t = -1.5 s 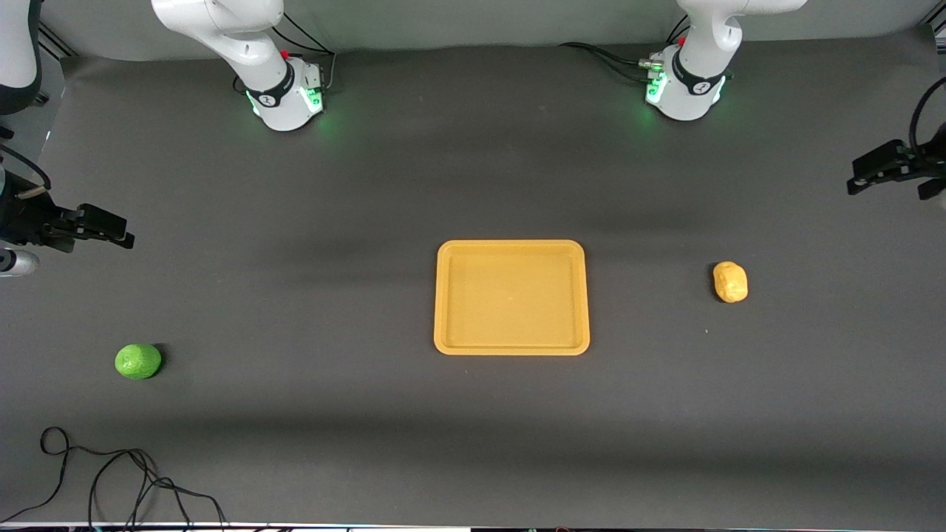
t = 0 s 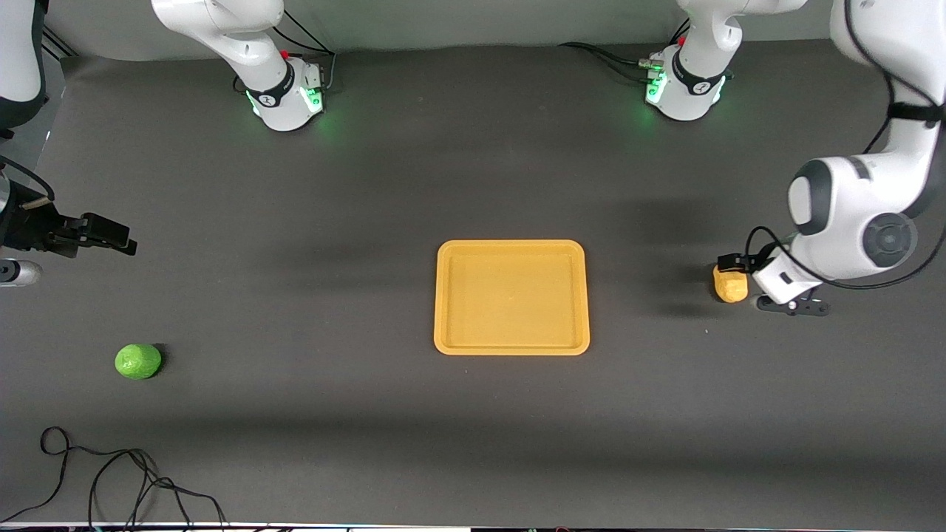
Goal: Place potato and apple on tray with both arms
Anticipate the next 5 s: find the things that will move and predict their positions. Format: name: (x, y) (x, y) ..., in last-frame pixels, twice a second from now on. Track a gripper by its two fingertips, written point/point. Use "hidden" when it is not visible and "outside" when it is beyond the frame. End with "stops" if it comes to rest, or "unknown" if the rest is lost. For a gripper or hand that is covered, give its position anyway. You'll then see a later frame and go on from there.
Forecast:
yellow potato: (730, 281) (730, 281) (683, 282) (634, 282) hidden hidden hidden (557, 287) stops
green apple: (137, 361) (137, 361) (137, 361) (137, 361) (137, 361) (137, 361) (104, 348) (67, 328) (187, 292) (409, 249) (503, 258)
robot's left gripper: (723, 267)/(764, 271) (709, 272)/(746, 274) (719, 291)/(745, 292) (601, 274)/(628, 275) (544, 274)/(568, 275) (539, 282)/(574, 283) (578, 279)/(623, 278) (734, 252)/(790, 252) (793, 231)/(851, 234) (800, 236)/(860, 238) (807, 242)/(869, 248)
robot's right gripper: (78, 251)/(132, 249) (71, 271)/(125, 269) outside/(40, 299) (31, 344)/(77, 338) (89, 363)/(128, 359) (114, 366)/(151, 362) (116, 370)/(144, 366) (44, 330)/(82, 323) (174, 294)/(213, 292) (397, 243)/(435, 247) (478, 265)/(511, 267)

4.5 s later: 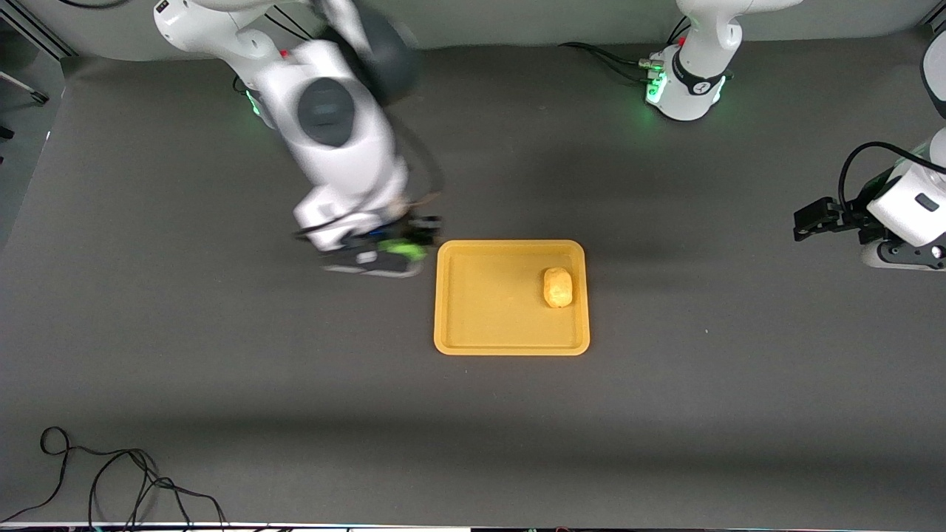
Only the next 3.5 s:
green apple: (402, 248) (502, 256) (504, 295) stops
robot's right gripper: (383, 245)/(421, 249) (477, 261)/(511, 264) (486, 297)/(515, 299) (485, 295)/(525, 299) (438, 243)/(489, 251) (258, 238)/(315, 244) (105, 242)/(161, 245) (75, 241)/(127, 242)

